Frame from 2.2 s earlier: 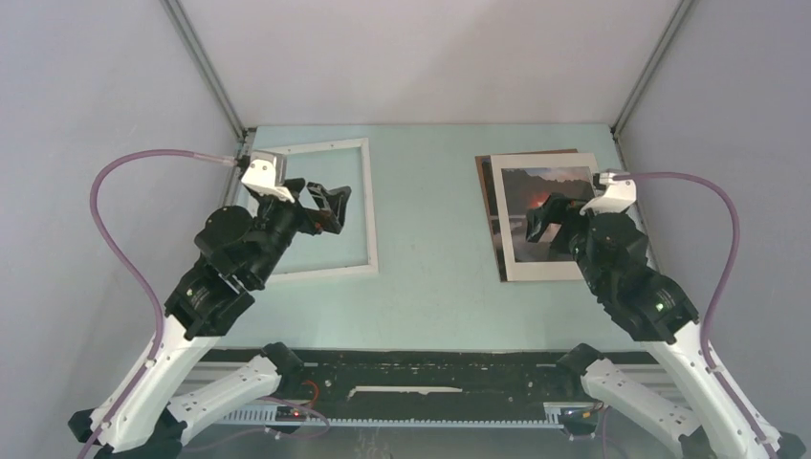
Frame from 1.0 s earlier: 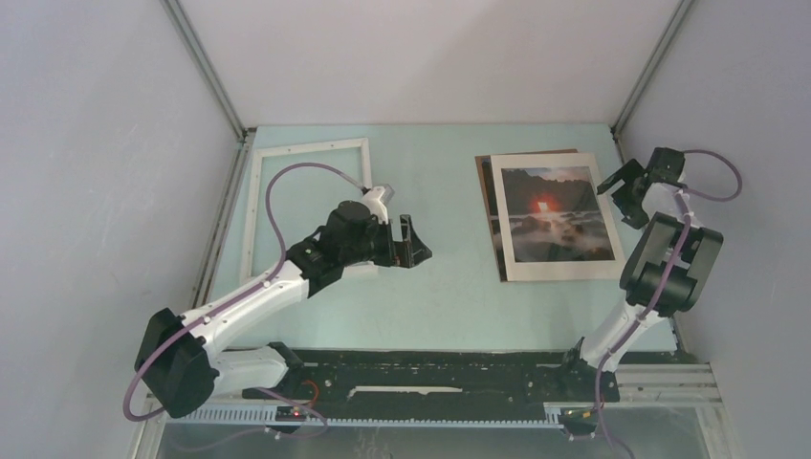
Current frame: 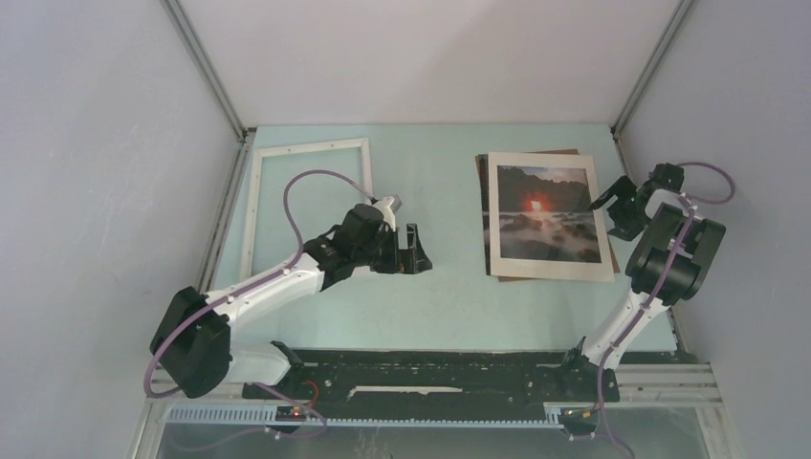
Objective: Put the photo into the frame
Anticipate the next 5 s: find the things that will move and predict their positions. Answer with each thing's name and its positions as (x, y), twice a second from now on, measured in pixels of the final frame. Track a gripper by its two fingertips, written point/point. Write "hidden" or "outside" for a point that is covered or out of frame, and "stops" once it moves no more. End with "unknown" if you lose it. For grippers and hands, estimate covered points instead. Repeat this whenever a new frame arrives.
white mat board: (546, 216) (540, 213) (534, 211) (532, 210) stops
sunset photo: (541, 214) (534, 211) (527, 209) stops
brown backing board: (541, 213) (536, 211) (531, 208) (530, 208) stops
clear plastic sheet: (545, 216) (538, 213) (531, 210) stops
robot's left gripper: (401, 263)/(430, 264) (425, 248)/(451, 243) (441, 217)/(469, 216) (442, 223)/(469, 220) (444, 229)/(471, 222) (438, 231)/(465, 223) (441, 228)/(465, 217) (444, 229)/(465, 214) (430, 229)/(453, 214) (440, 228)/(460, 212) (442, 221)/(461, 205)
robot's right gripper: (591, 211)/(610, 232) (561, 225)/(579, 247) (561, 228)/(578, 249) (557, 232)/(575, 253) (557, 229)/(574, 250) (557, 228)/(574, 248) stops

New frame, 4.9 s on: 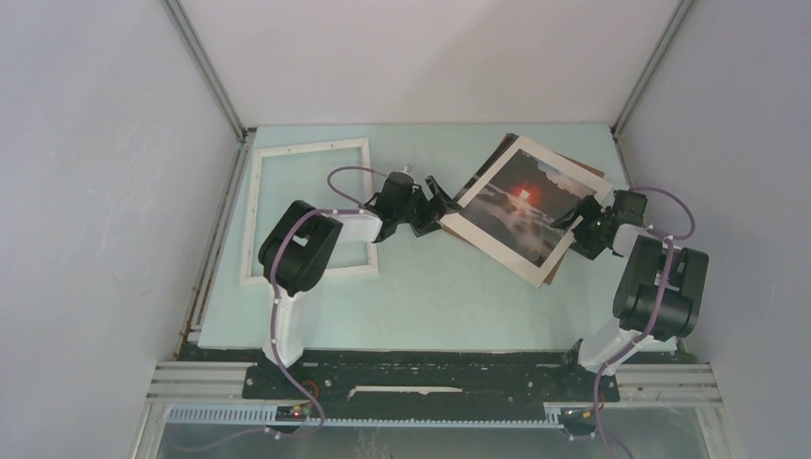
robot's left gripper: (442, 224)/(461, 207) (435, 220)/(456, 204) (437, 219)/(458, 202) (443, 212)/(461, 195) (446, 209)/(463, 190) (445, 213)/(462, 194) (445, 214)/(462, 195) (444, 218)/(461, 199) (443, 221)/(462, 203) (443, 228)/(464, 211) (448, 225)/(469, 209)

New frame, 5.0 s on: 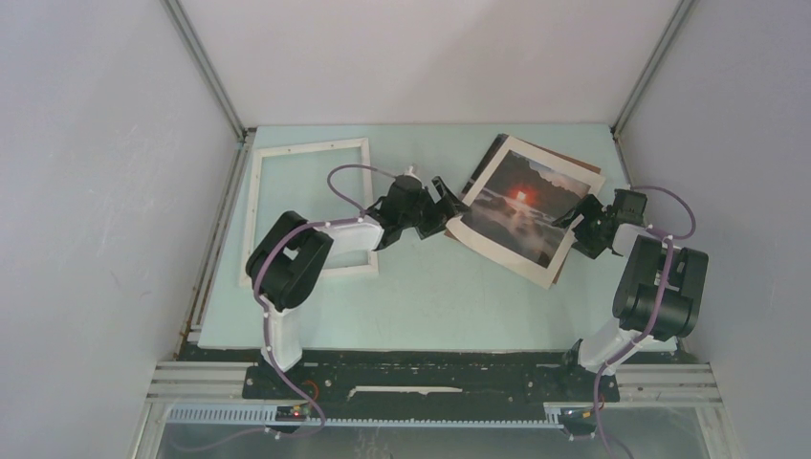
robot's left gripper: (448, 226)/(469, 210) (440, 243)/(462, 226) (427, 245)/(453, 233) (428, 251)/(453, 239) (432, 246)/(455, 232) (430, 242)/(452, 226) (422, 244)/(445, 229) (430, 244)/(451, 228) (433, 236)/(451, 218) (426, 244)/(446, 226) (435, 242)/(451, 224)
robot's right gripper: (554, 224)/(572, 244) (550, 227)/(569, 246) (540, 240)/(561, 259) (544, 244)/(565, 264) (543, 245)/(563, 264) (541, 243)/(561, 262) (540, 235)/(562, 253) stops

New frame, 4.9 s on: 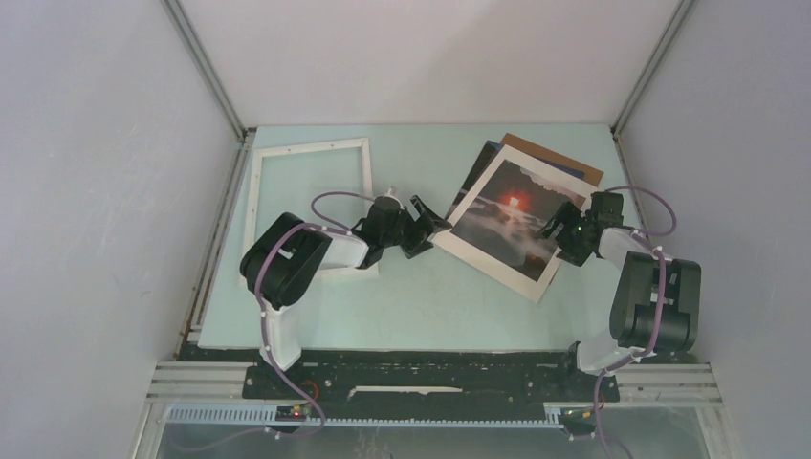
white mat board: (517, 219) (517, 219) (517, 219) (517, 219) (518, 219) (520, 218) (520, 218) (487, 227) (487, 227) (487, 227) (479, 221)
clear plastic sheet: (516, 218) (516, 218) (516, 218) (516, 218) (515, 218) (514, 218) (512, 218) (465, 225) (450, 232) (447, 231) (441, 232)
robot's left gripper: (432, 243)/(450, 225) (435, 240)/(452, 222) (435, 238)/(451, 220) (439, 234)/(453, 217) (446, 224)/(453, 217) (449, 221)/(451, 220) (445, 222)/(445, 222) (397, 198)/(397, 198) (378, 209)/(378, 209) stops
robot's right gripper: (536, 236)/(557, 254) (536, 236)/(557, 254) (536, 236)/(557, 254) (536, 236)/(557, 254) (536, 236)/(556, 253) (535, 236)/(556, 253) (531, 232)/(553, 250) (502, 227)/(522, 242) (483, 252)/(497, 272) (469, 262)/(478, 284) (464, 251)/(466, 269)

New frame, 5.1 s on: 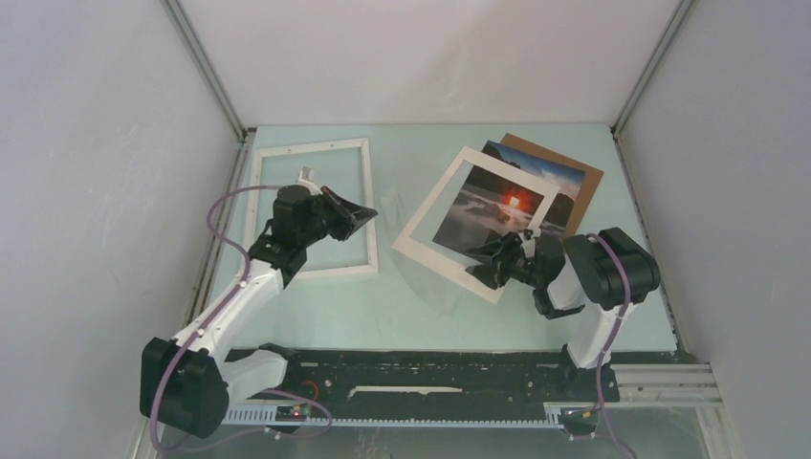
clear plastic sheet: (440, 232) (433, 234) (427, 235) (412, 231) (391, 223) (381, 221) (375, 219) (371, 216) (363, 211) (355, 211) (350, 212)
robot's left gripper: (374, 211)/(374, 211) (372, 220)/(372, 220) (369, 229)/(369, 229) (356, 247)/(360, 243) (309, 285)/(336, 264) (261, 248)/(284, 220) (236, 229)/(257, 202) (223, 215)/(246, 191) (248, 219)/(267, 195) (267, 227)/(282, 202) (287, 239)/(306, 214)
robot's right gripper: (465, 249)/(466, 265) (468, 238)/(468, 246) (459, 239)/(462, 248) (459, 229)/(459, 229) (440, 207)/(440, 207) (435, 213)/(435, 213) (426, 210)/(432, 214) (426, 209)/(426, 209) (418, 202)/(418, 202) (409, 202)/(409, 202) (402, 204)/(402, 204)

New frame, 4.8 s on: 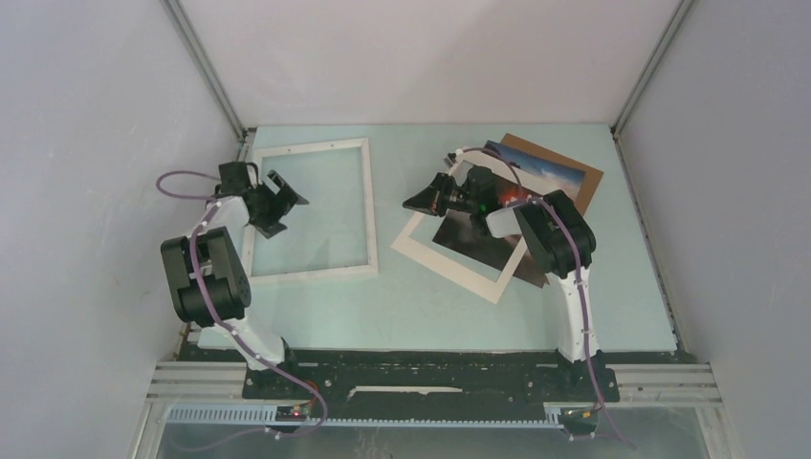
clear plastic sheet: (351, 212) (348, 213) (345, 215) (344, 217) (343, 217) (343, 217) (343, 217) (343, 218) (341, 222) (329, 220) (318, 218)
robot's left gripper: (285, 226)/(304, 202) (298, 242)/(316, 217) (299, 249)/(309, 224) (291, 253)/(302, 224) (295, 261)/(313, 235) (297, 242)/(308, 221) (299, 240)/(306, 223) (303, 243)/(306, 234) (298, 249)/(298, 249) (282, 240)/(282, 240) (269, 235)/(269, 235)
robot's right gripper: (404, 203)/(404, 203) (402, 205)/(402, 205) (399, 206)/(399, 206) (396, 209)/(396, 209) (397, 209)/(397, 209) (396, 209)/(396, 209) (397, 209)/(397, 209) (396, 209)/(396, 209) (393, 217)/(393, 217) (381, 219)/(381, 219) (373, 216)/(373, 216)

